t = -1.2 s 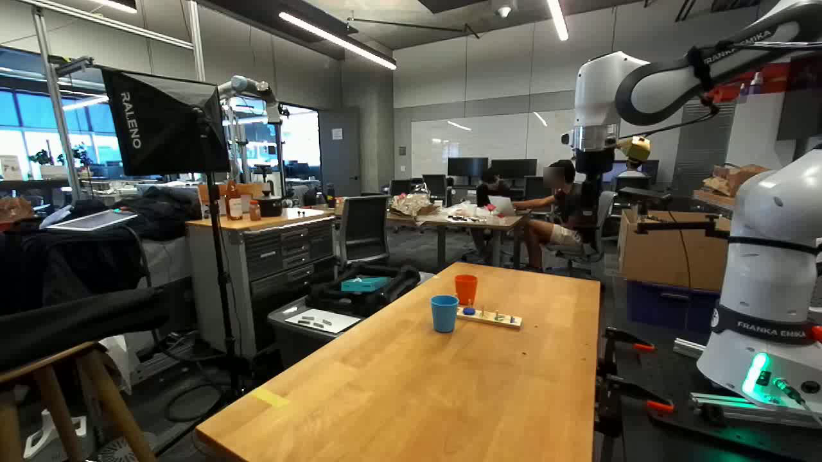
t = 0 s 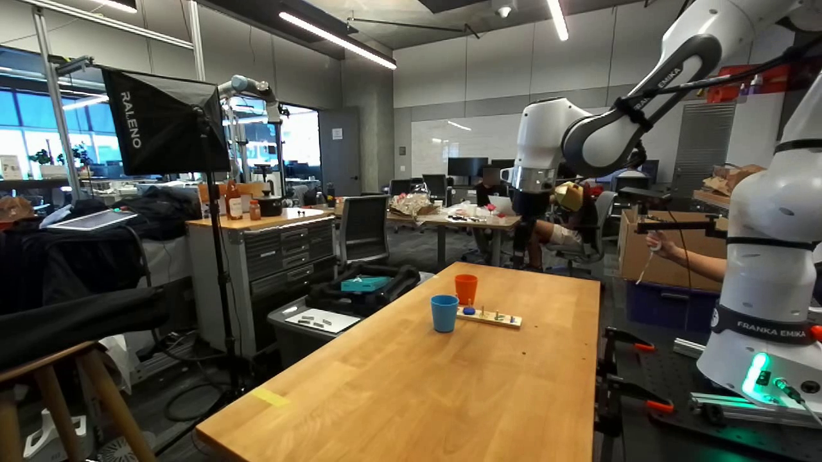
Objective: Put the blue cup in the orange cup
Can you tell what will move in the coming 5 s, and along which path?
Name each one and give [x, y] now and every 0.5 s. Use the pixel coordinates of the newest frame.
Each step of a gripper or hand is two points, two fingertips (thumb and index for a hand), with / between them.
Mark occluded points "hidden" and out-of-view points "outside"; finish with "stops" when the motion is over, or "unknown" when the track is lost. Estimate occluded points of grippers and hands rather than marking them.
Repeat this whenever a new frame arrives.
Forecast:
blue cup: [444, 313] [444, 313] [441, 313] [441, 312] [444, 309] [445, 301] [443, 270] [451, 248] [471, 255] [472, 260] [466, 274]
human hand: [652, 234]/[645, 240] [630, 240]/[622, 245] [621, 247]/[614, 250] [634, 247]/[626, 250] [656, 245]/[648, 248] [677, 243]/[669, 247] [693, 244]/[685, 248] [706, 252]/[697, 255] [702, 256]/[693, 258] stops
gripper: [525, 249]/[519, 263] [478, 270]/[468, 286] [438, 300]/[424, 318] [422, 316]/[406, 332] [419, 310]/[413, 315] [434, 301]/[433, 302] [422, 264]/[420, 265] [440, 245]/[439, 245] [465, 256]/[463, 257] [459, 258]/[458, 260] [457, 257]/[455, 258]

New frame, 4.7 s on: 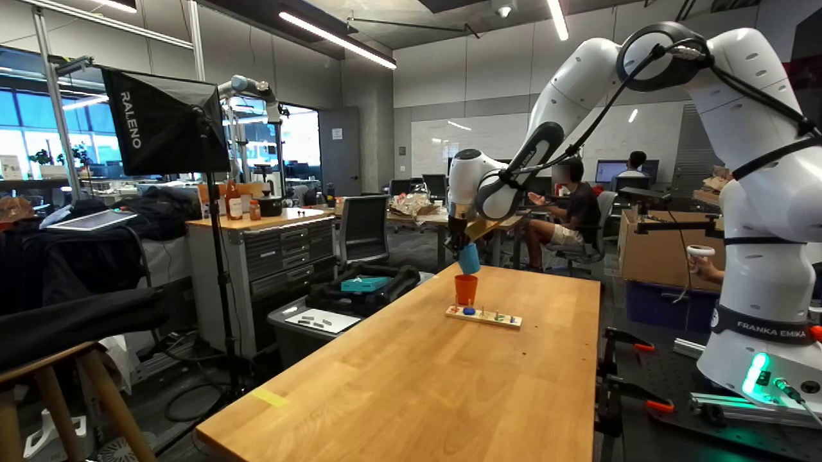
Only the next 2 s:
blue cup: [469, 259] [465, 282] stops
human hand: [696, 257]/[688, 259] [696, 258]/[688, 260] [699, 236]/[691, 240] [708, 213]/[700, 220] [714, 218]/[706, 227]
gripper: [457, 258]/[456, 258] [458, 255]/[452, 259] [459, 256]/[443, 265] [459, 242]/[444, 249] [457, 218]/[443, 224]

